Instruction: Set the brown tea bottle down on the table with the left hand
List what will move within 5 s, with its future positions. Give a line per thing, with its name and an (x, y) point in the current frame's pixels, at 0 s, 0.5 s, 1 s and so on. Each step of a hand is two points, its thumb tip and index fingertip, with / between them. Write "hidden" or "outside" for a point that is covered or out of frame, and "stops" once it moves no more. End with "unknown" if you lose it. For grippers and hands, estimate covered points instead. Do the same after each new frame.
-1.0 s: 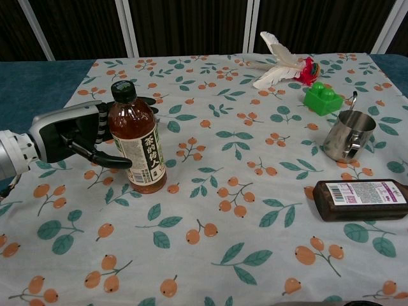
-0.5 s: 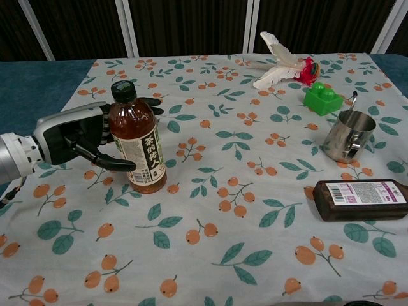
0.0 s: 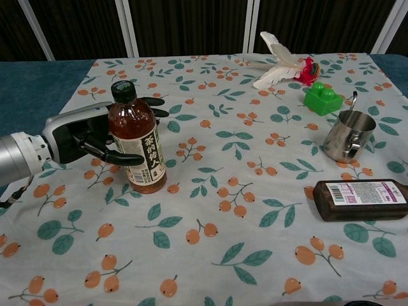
brown tea bottle: (138, 142) (143, 138) (146, 127) (144, 82) (126, 38) (153, 27) (147, 0) (136, 25) (139, 54) (153, 66) (160, 95)
five-fingered robot hand: (143, 160)/(163, 102) (153, 150)/(170, 104) (157, 140)/(176, 109) (156, 103)/(175, 67) (135, 66)/(160, 18) (165, 3)/(180, 0) (148, 0)/(161, 0) (151, 25)/(171, 8) (149, 82)/(167, 28) (171, 67)/(185, 46) (176, 95)/(190, 75)

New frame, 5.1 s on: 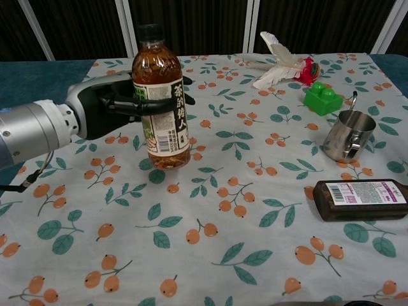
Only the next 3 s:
brown tea bottle: (161, 102) (167, 122) (168, 132) (163, 136) stops
five-fingered robot hand: (176, 103)/(191, 82) (181, 127)/(194, 101) (181, 143)/(194, 109) (158, 156)/(173, 97) (103, 133)/(126, 70) outside outside

